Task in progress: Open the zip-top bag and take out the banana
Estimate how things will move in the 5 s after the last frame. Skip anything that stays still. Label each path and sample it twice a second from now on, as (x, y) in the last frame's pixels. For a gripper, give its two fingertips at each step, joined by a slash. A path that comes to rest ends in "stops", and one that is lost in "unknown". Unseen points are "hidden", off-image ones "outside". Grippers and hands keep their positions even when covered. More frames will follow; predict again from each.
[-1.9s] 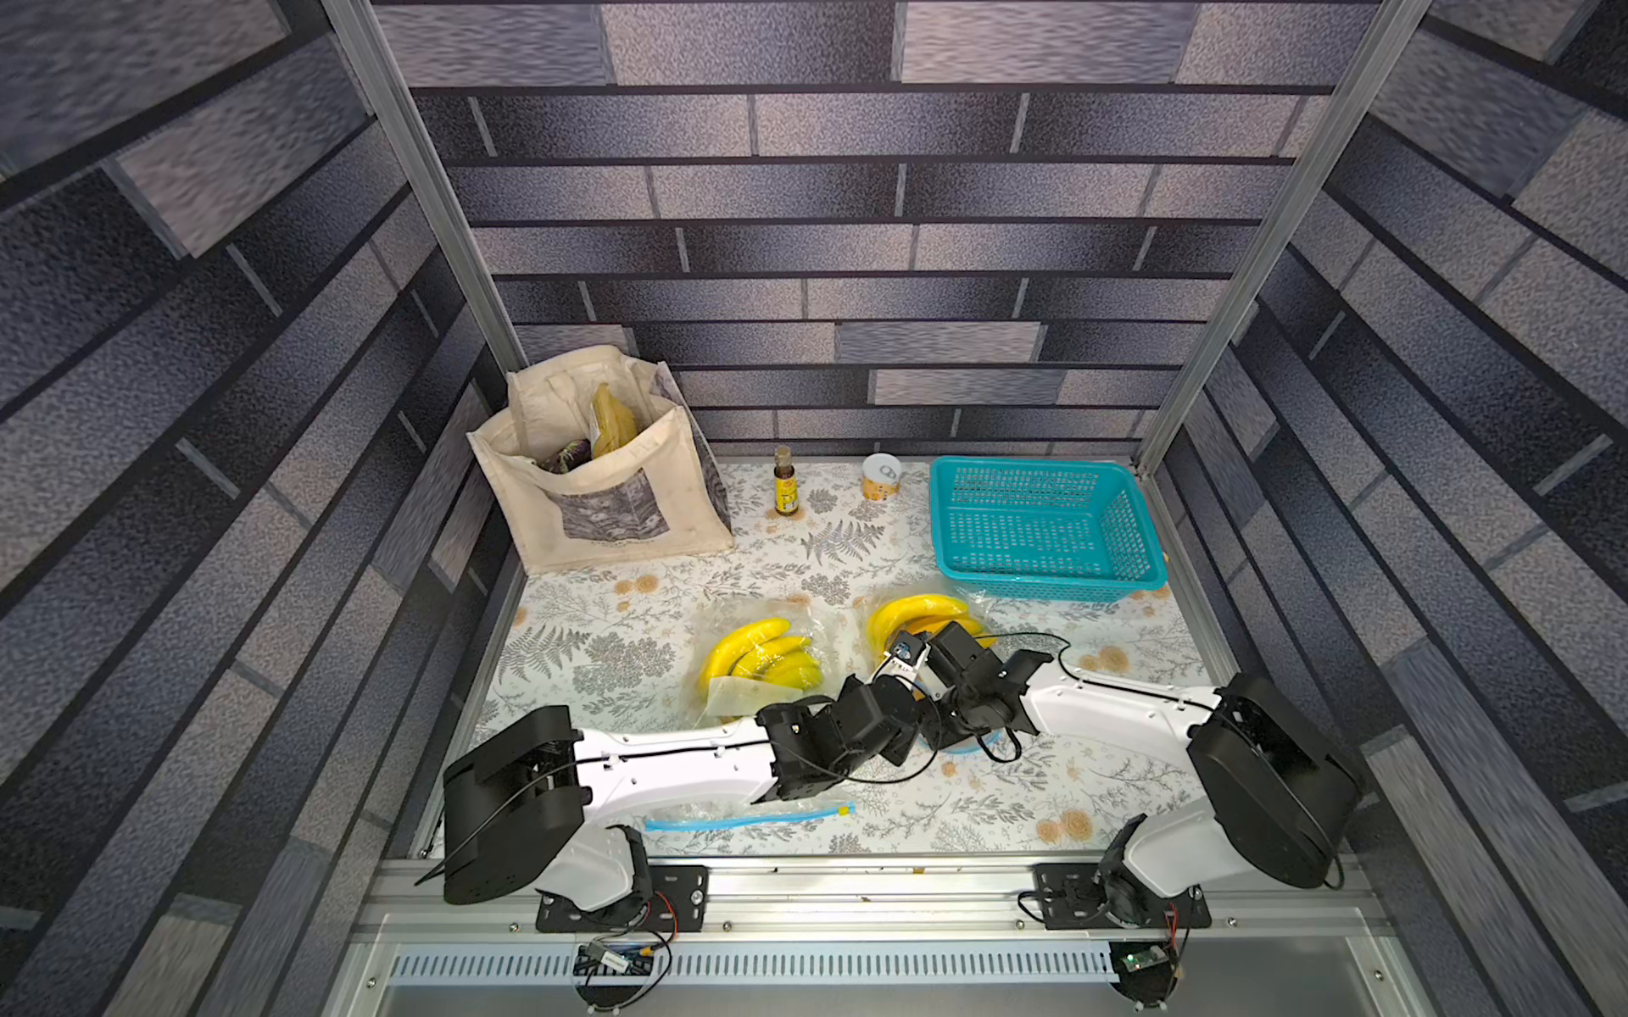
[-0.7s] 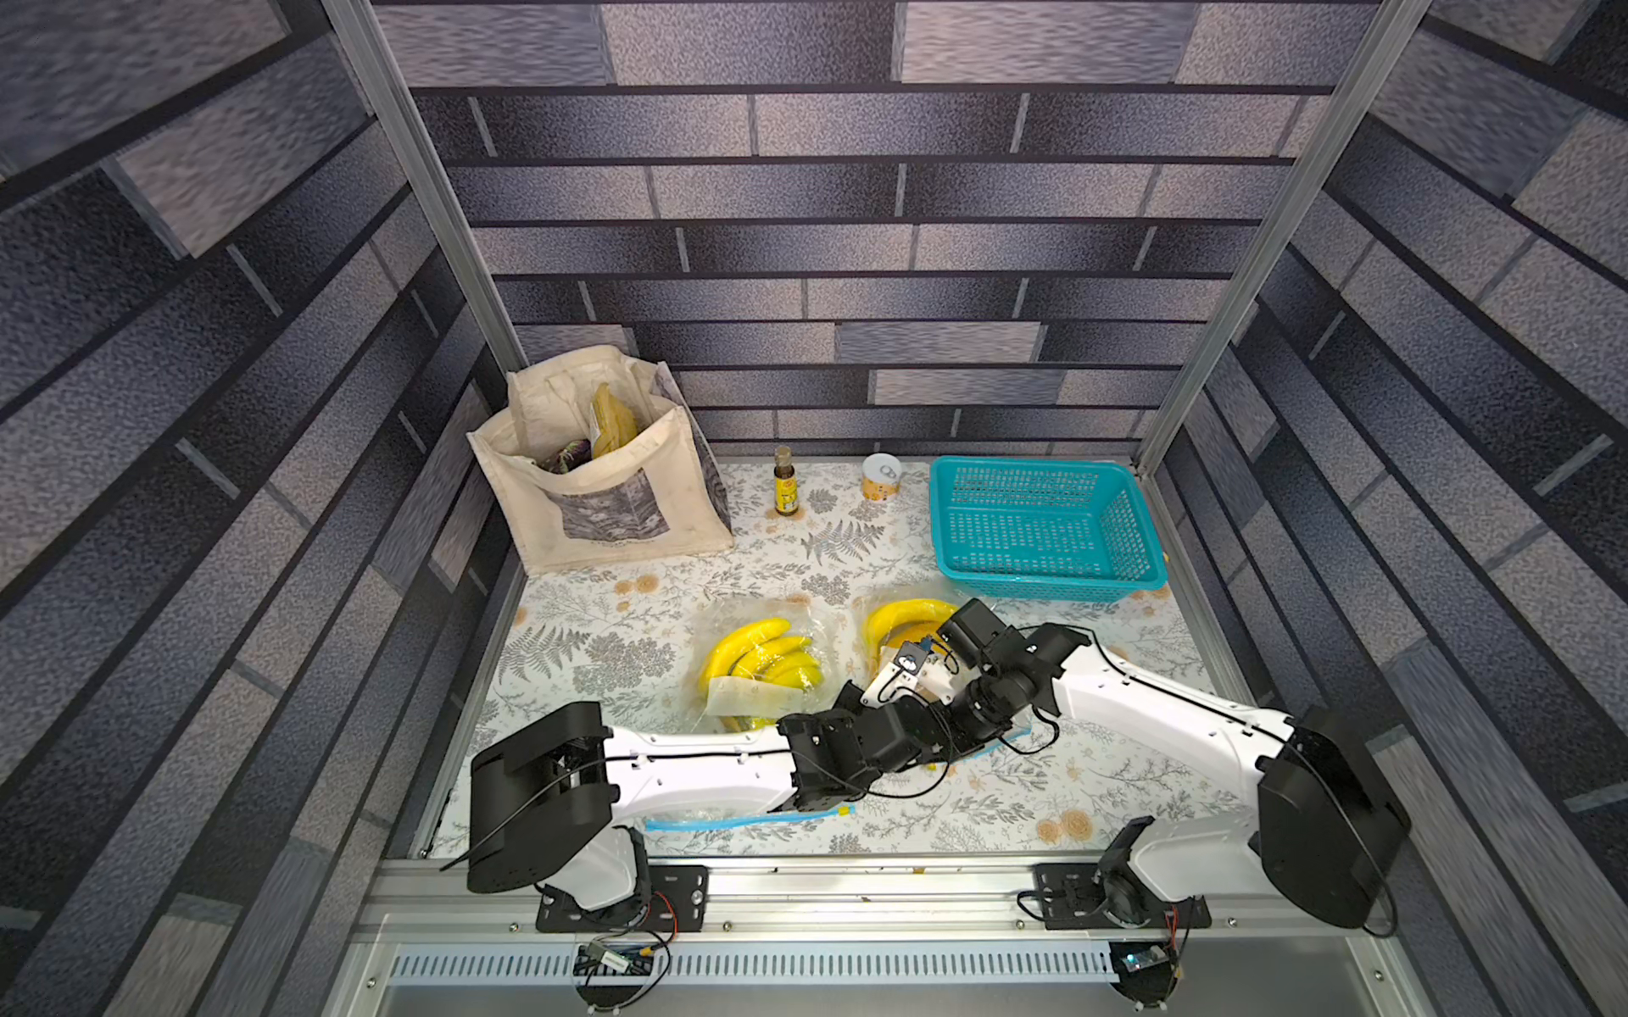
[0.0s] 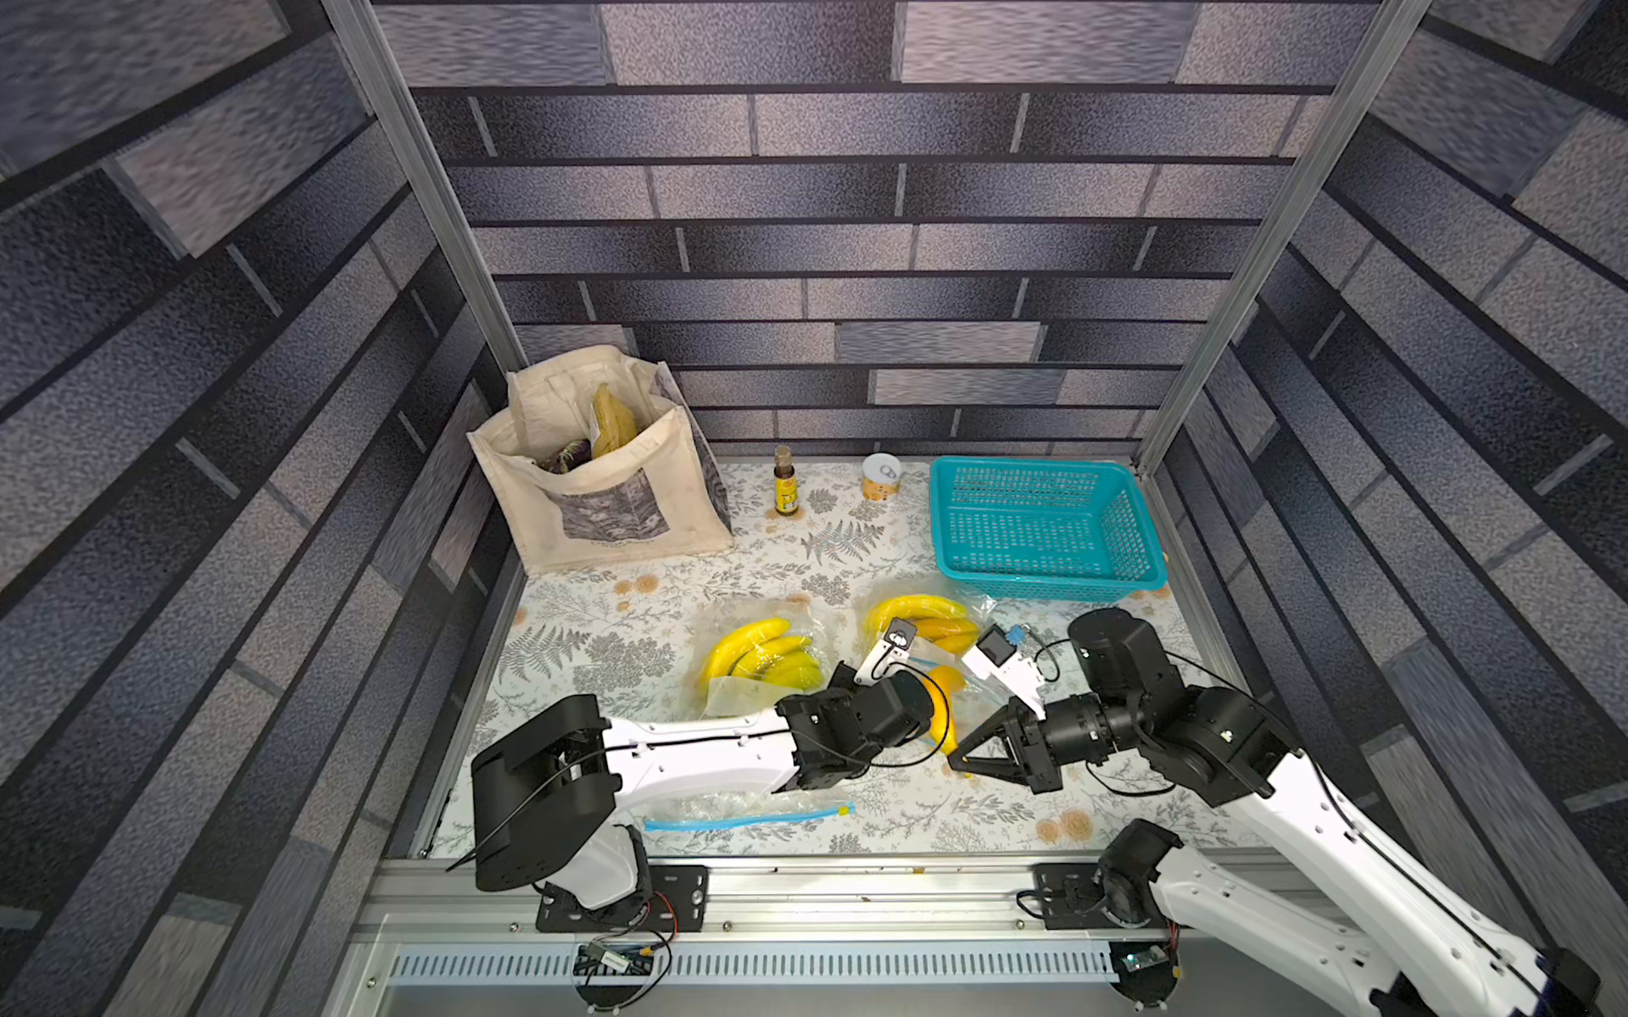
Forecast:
single orange-yellow banana: (941, 712) (992, 512) (983, 511) (998, 531) stops
single orange-yellow banana: (936, 646) (936, 646) (936, 646) (936, 646) (936, 646) (936, 646) (936, 646) (936, 646) (934, 649) (930, 661) (922, 683)
robot's left gripper: (882, 667)/(884, 669) (885, 671)/(888, 673) (890, 671)/(892, 672) (893, 673)/(897, 675) (888, 665)/(893, 668) (892, 665)/(897, 668) (900, 671)/(905, 673) (899, 676)/(904, 679) (890, 676)/(895, 679) (894, 684)/(900, 687) (885, 694)/(895, 700)
robot's right gripper: (950, 760)/(951, 758) (967, 527)/(970, 525) (969, 530)/(973, 529) (1002, 553)/(1037, 548) (969, 730)/(990, 719) (951, 741)/(974, 729) (925, 729)/(949, 717) (907, 729)/(932, 718) (915, 733)/(919, 732) stops

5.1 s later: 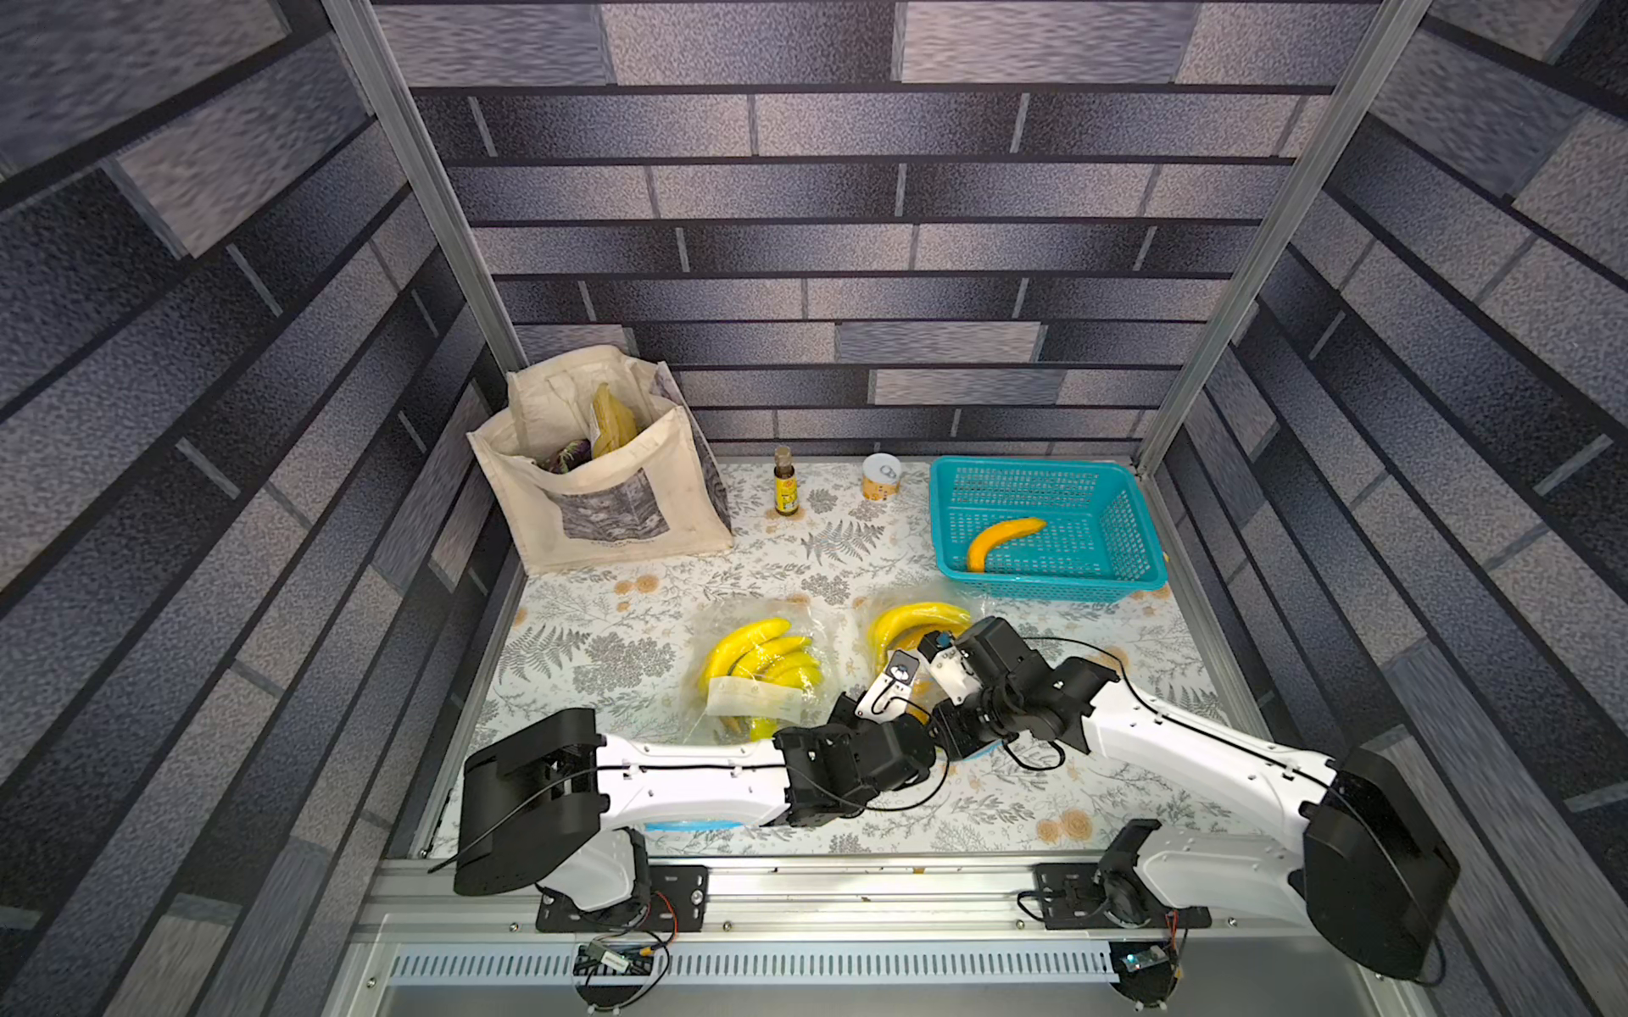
single orange-yellow banana: (921, 686) (921, 709) (935, 692) (955, 608) (980, 511) (995, 533) stops
robot's right gripper: (922, 737)/(925, 736) (927, 750)/(929, 749) (927, 785)/(928, 784) (966, 670)/(968, 668) (965, 545)/(968, 544) (970, 537)/(1001, 537) (957, 686)/(984, 673) (928, 721)/(956, 709) (903, 710)/(931, 700) (887, 701)/(913, 691) (883, 689)/(900, 683)

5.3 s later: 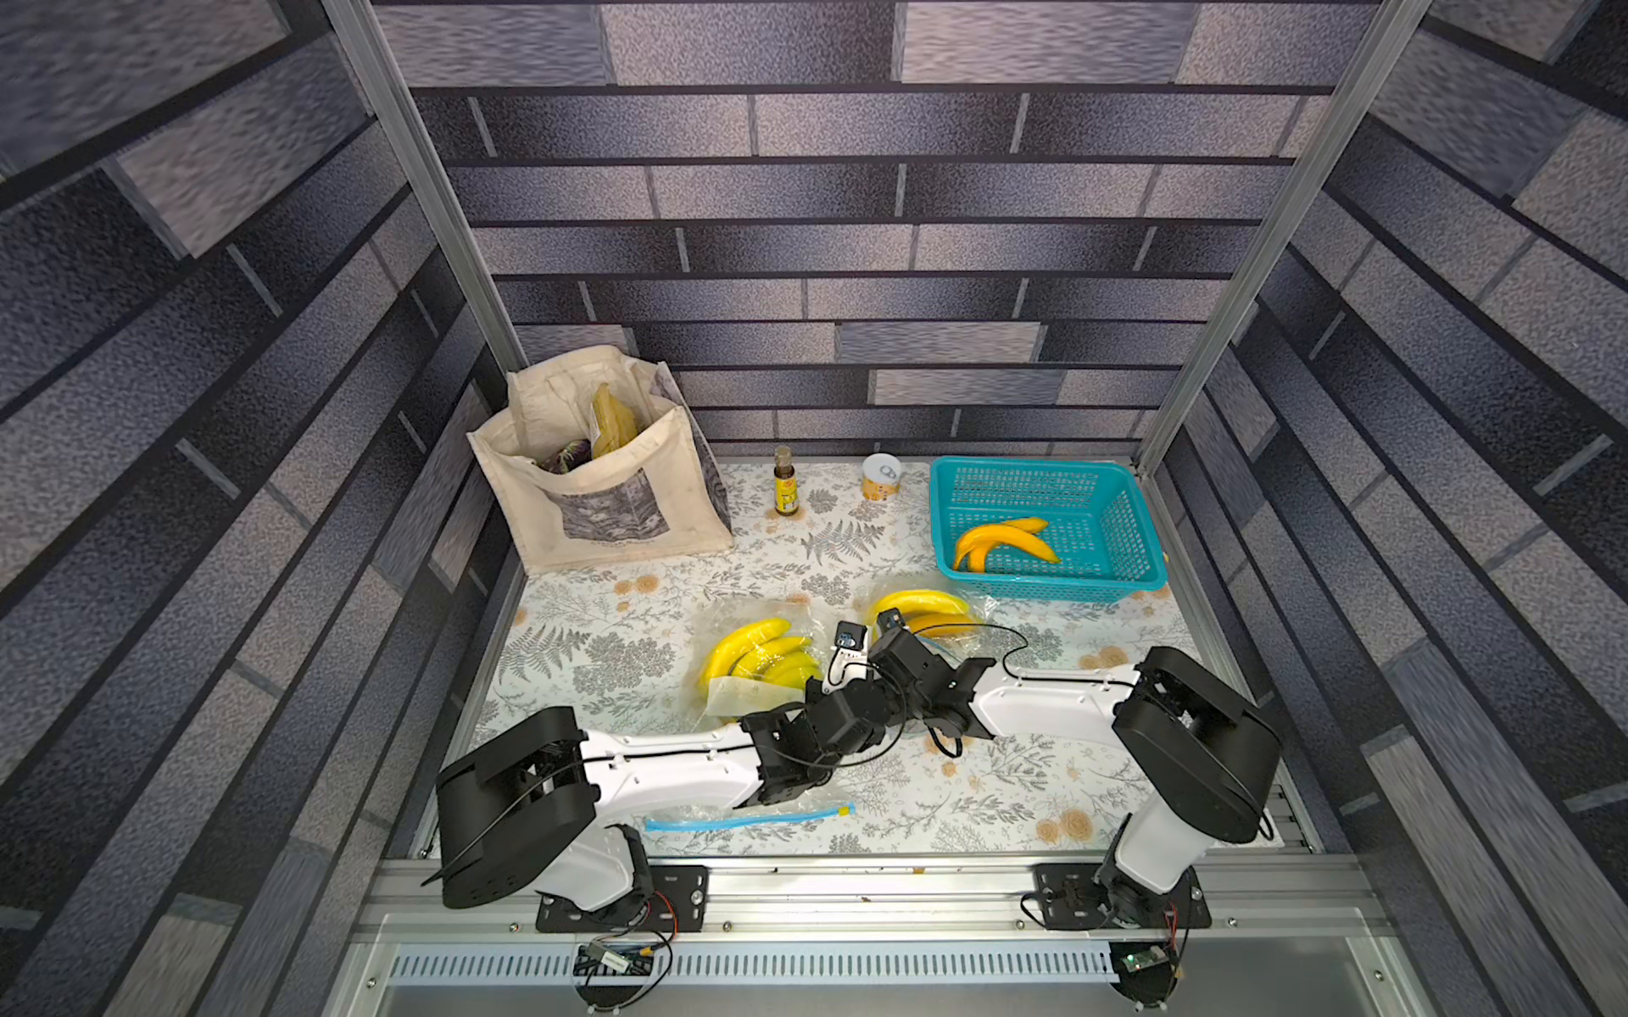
clear zip-top bag with blue seal: (933, 659) (931, 661) (944, 671) (954, 679) (957, 677) (960, 675) (963, 675) stops
single orange-yellow banana: (931, 628) (921, 648) (913, 707) (928, 717) (937, 705) (946, 694) (963, 667) (992, 617) (1022, 567) stops
robot's left gripper: (868, 675)/(873, 677) (858, 674)/(863, 676) (861, 668)/(867, 669) (856, 665)/(864, 667) (878, 674)/(887, 677) (884, 662)/(887, 662) (881, 658)/(882, 658) (884, 659)/(886, 659) (846, 627)/(877, 632) (853, 622)/(883, 628) (852, 613)/(880, 617)
robot's right gripper: (891, 684)/(897, 681) (903, 707)/(905, 706) (922, 750)/(924, 749) (942, 753)/(943, 752) (932, 737)/(933, 737) (930, 748)/(931, 747) (990, 719)/(991, 718) (995, 561)/(997, 561) (1002, 543)/(1003, 543) (988, 539)/(1021, 537) (1006, 617)/(1044, 608)

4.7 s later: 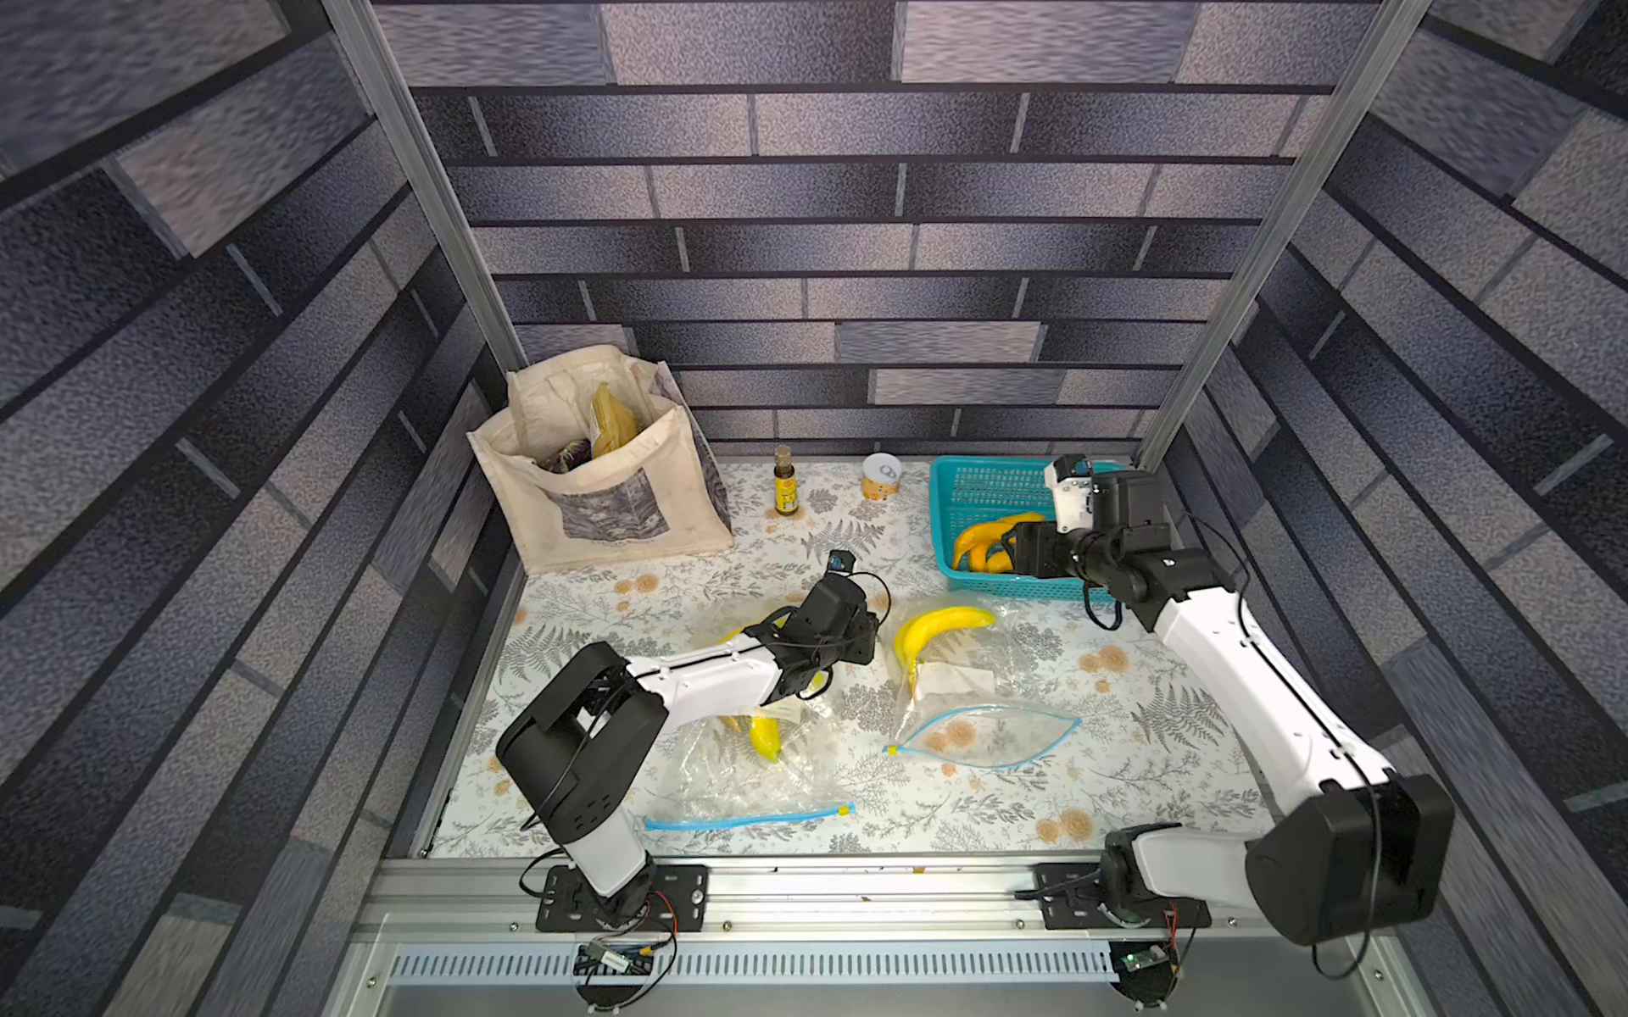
clear zip-top bag with blue seal: (969, 684) (969, 684) (967, 682) (966, 681) (964, 679) (961, 676) (960, 675) (952, 670) (941, 665) (930, 660) (920, 657)
yellow banana bunch: (936, 633) (936, 633) (936, 633) (936, 633) (936, 633) (936, 630) (935, 627) (930, 622) (922, 617) (914, 612) (907, 616)
robot's left gripper: (849, 620)/(878, 625) (860, 619)/(889, 627) (893, 694)/(920, 722) (900, 716)/(919, 737) (915, 718)/(917, 721) (917, 712)/(919, 713) (930, 700)/(932, 701) (921, 696)/(922, 697) (906, 701)/(909, 702) (892, 701)/(895, 702) (864, 696)/(870, 698)
robot's right gripper: (1005, 539)/(1052, 536) (1015, 677)/(1048, 669) (1015, 706)/(1047, 700) (1012, 707)/(1042, 702) (983, 739)/(1007, 730) (950, 717)/(979, 708) (926, 700)/(955, 694) (902, 685)/(936, 681) (877, 669)/(911, 667) (868, 650)/(891, 648) (870, 653)/(876, 651)

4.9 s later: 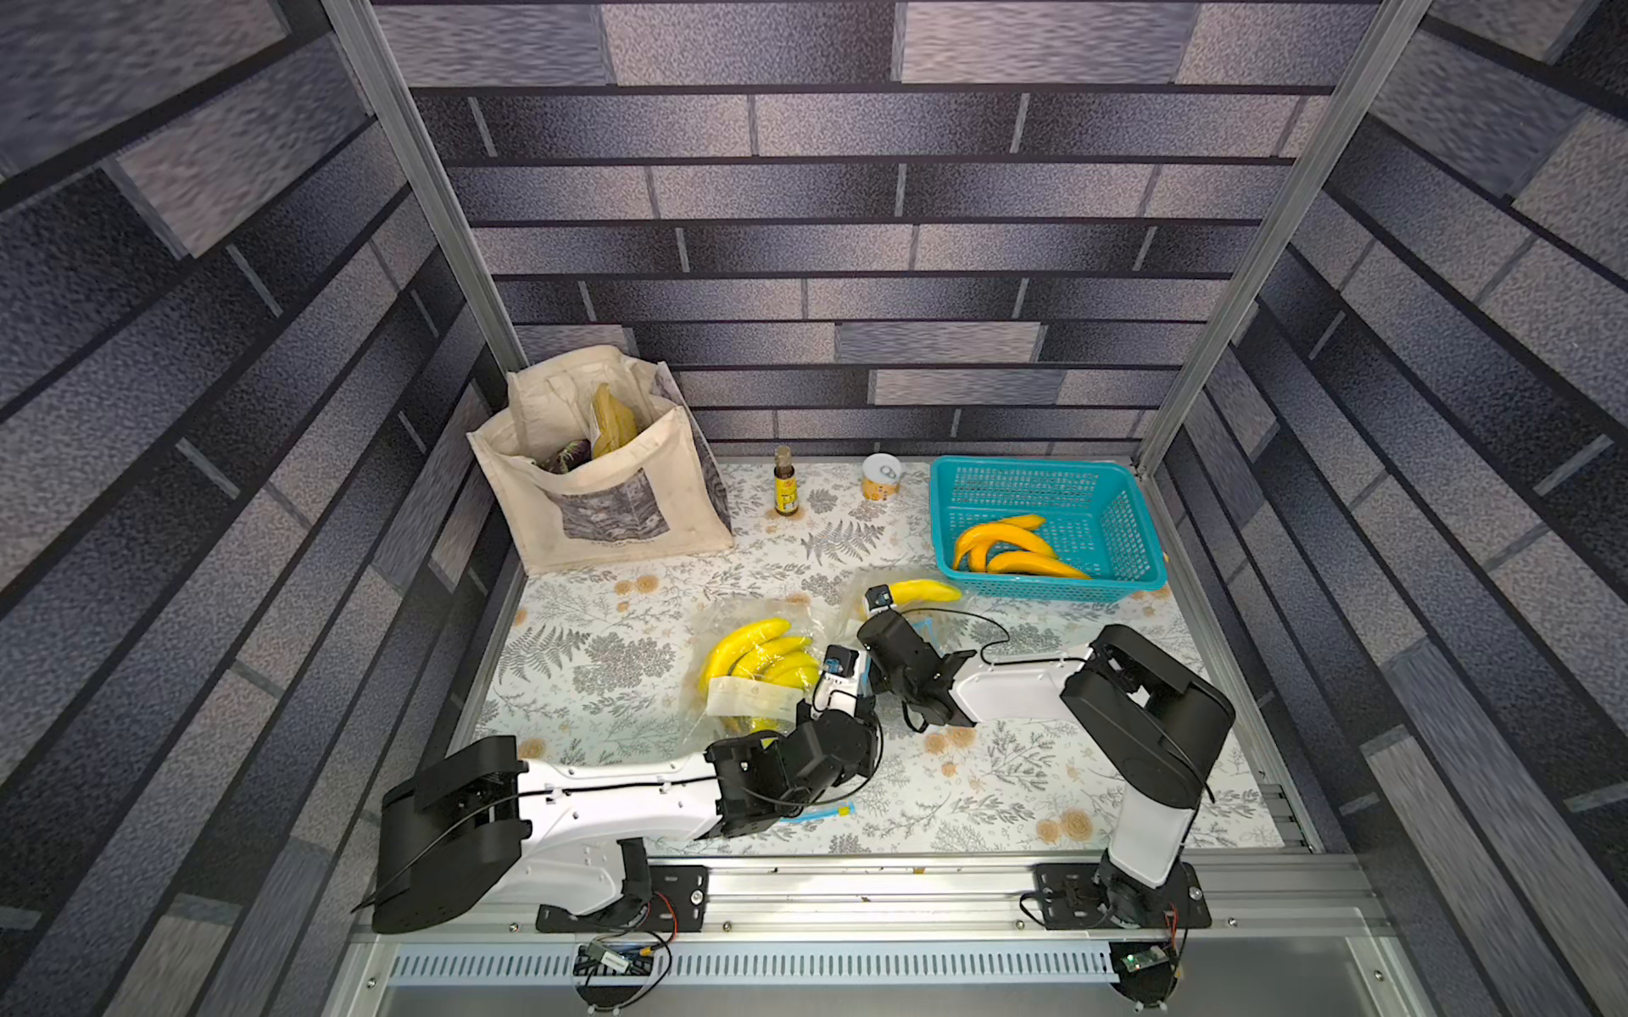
clear zip-top bag with blue seal: (921, 656) (916, 662) (912, 668) (907, 673) (912, 688) (910, 689) (906, 684) (901, 678) (888, 656) (862, 610) (887, 623)
yellow banana bunch: (908, 608) (902, 648) (897, 689) (893, 699) (901, 707) (896, 705) (891, 702) (892, 702) (900, 703) (918, 707) (957, 646)
robot's left gripper: (869, 699)/(874, 701) (834, 687)/(866, 695) (790, 657)/(847, 669) (786, 640)/(834, 651) (688, 580)/(740, 579) (755, 627)/(792, 618) (811, 619)/(834, 615) (843, 624)/(843, 624) (823, 591)/(824, 591) (769, 545)/(769, 545) (829, 581)/(829, 581)
robot's right gripper: (868, 649)/(875, 648) (872, 690)/(877, 686) (900, 732)/(905, 726) (896, 740)/(899, 734) (913, 757)/(916, 752) (904, 759)/(906, 753) (901, 755)/(903, 749) (903, 747)/(906, 741) (907, 749)/(910, 743) (937, 770)/(939, 763) (971, 601)/(978, 598)

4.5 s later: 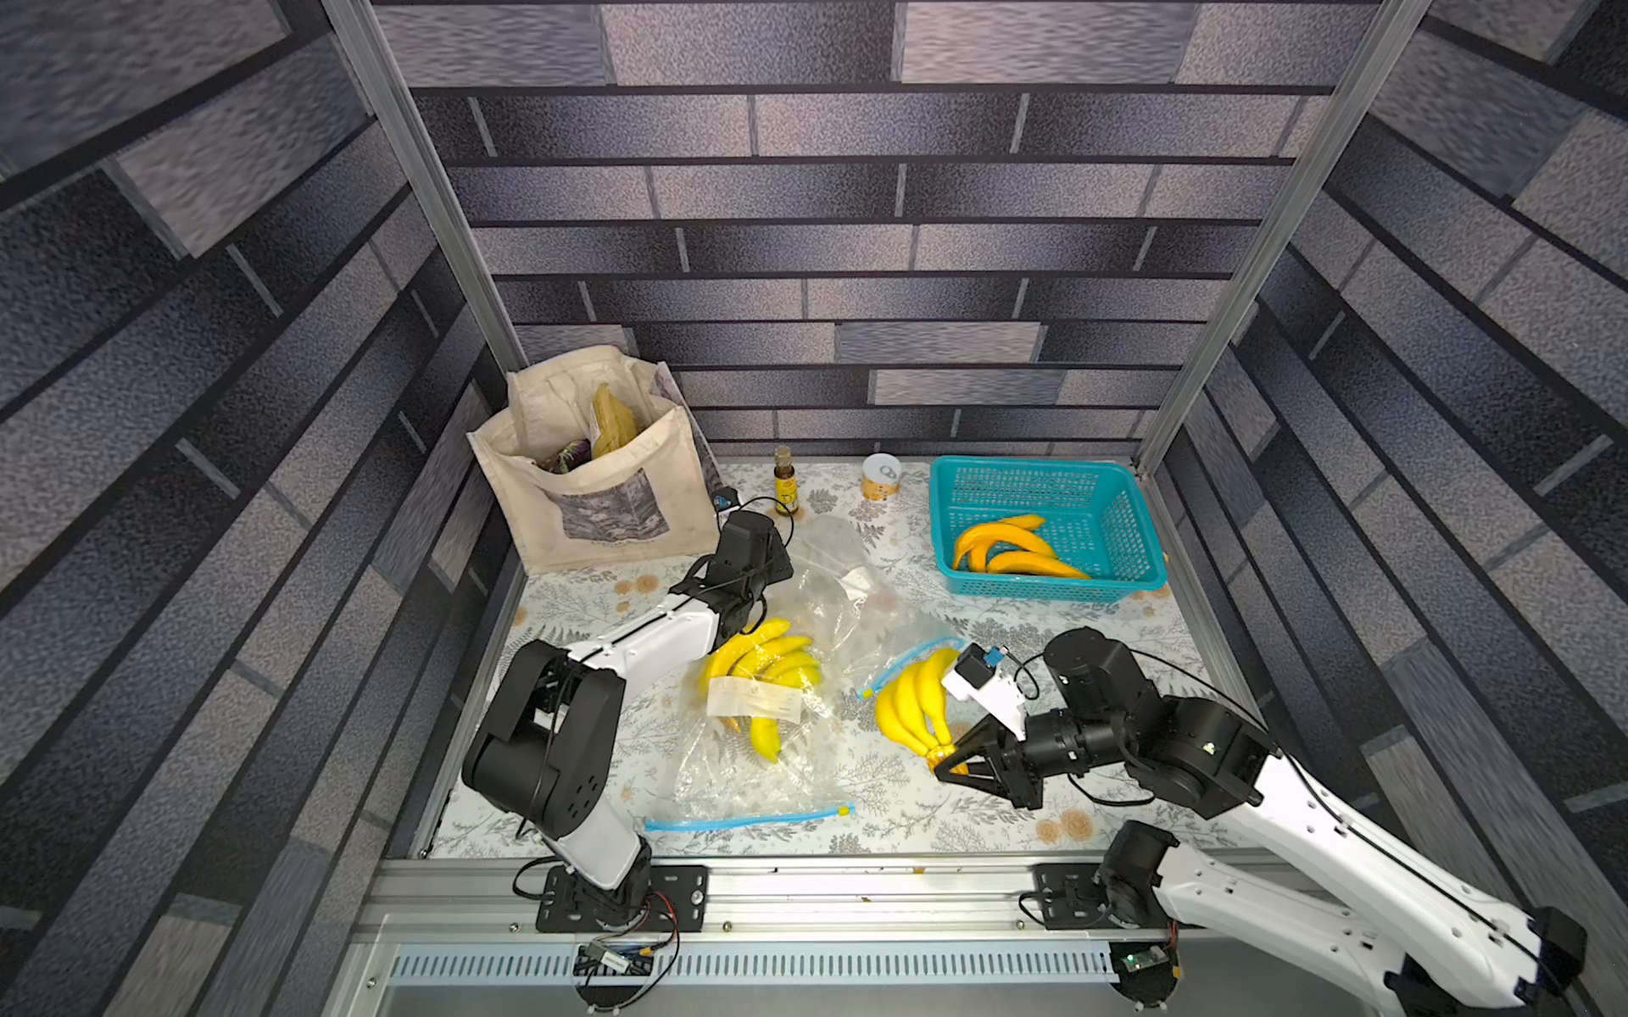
clear zip-top bag with blue seal: (862, 610) (887, 623) (911, 636) (918, 648) stops
clear zip-top bag with blue seal: (756, 714) (756, 714) (756, 714) (756, 714) (756, 714) (756, 714) (755, 712) (752, 697) (746, 675) stops
yellow banana bunch: (918, 707) (957, 646) (996, 585) (1028, 536) stops
robot's left gripper: (769, 545)/(769, 545) (829, 581)/(829, 581) (873, 565)/(874, 564) (845, 551)/(854, 550) (801, 558)/(840, 556) (728, 578)/(792, 572) (729, 671)/(792, 667) (726, 655)/(779, 643) (729, 639)/(778, 623) stops
robot's right gripper: (937, 770)/(939, 763) (971, 601)/(978, 598) (991, 535)/(997, 534) (989, 542)/(1011, 542) (968, 508)/(1004, 508) (865, 591)/(893, 593) (839, 595)/(867, 598) (846, 598)/(878, 599) (849, 646)/(877, 636) (817, 736)/(834, 693) (774, 742)/(785, 695)

